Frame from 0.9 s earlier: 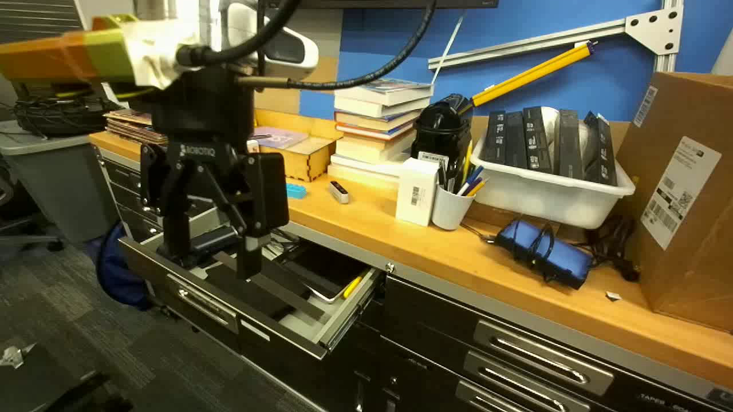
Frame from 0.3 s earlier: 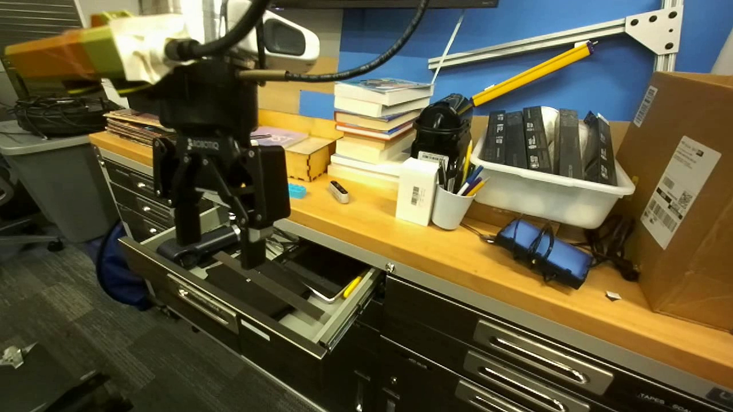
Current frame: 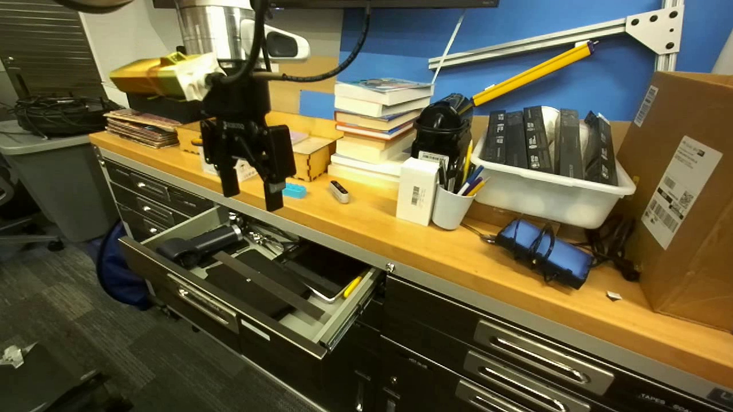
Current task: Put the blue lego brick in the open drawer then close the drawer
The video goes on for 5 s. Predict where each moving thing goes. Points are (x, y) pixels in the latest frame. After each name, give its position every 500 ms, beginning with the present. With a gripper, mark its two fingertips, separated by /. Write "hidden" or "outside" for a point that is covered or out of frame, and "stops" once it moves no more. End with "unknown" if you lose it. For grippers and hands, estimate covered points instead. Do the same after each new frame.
blue lego brick: (292, 191) (292, 191) (292, 191) (293, 193) (296, 196) (295, 204) (270, 245) (255, 278) hidden hidden (261, 274)
gripper: (275, 209)/(235, 197) (282, 182)/(251, 176) (295, 183)/(265, 178) (300, 191)/(271, 186) (306, 194)/(285, 190) (310, 206)/(289, 202) (281, 253)/(261, 246) (267, 268)/(242, 259) (266, 305)/(238, 287) (249, 340)/(220, 317) (251, 322)/(220, 313)

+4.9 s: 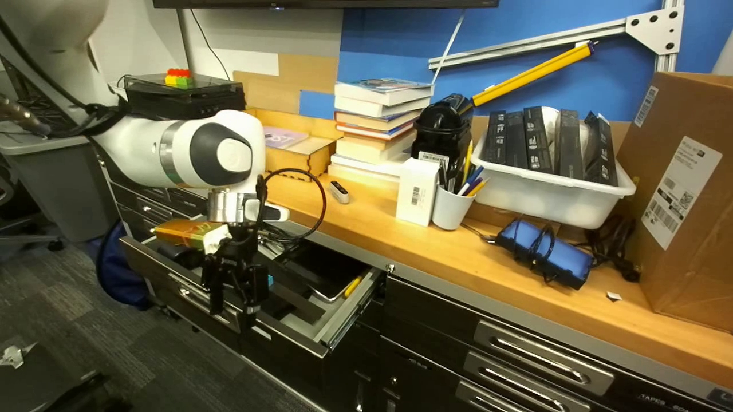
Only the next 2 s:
blue lego brick: (258, 276) (279, 261) (300, 243) hidden hidden
black drawer with silver handle: (257, 279) (278, 269) (297, 257) (303, 252) (304, 252)
gripper: (248, 326)/(217, 315) (276, 290)/(249, 292) (297, 261)/(277, 266) (302, 237)/(285, 242) (301, 235)/(283, 239)

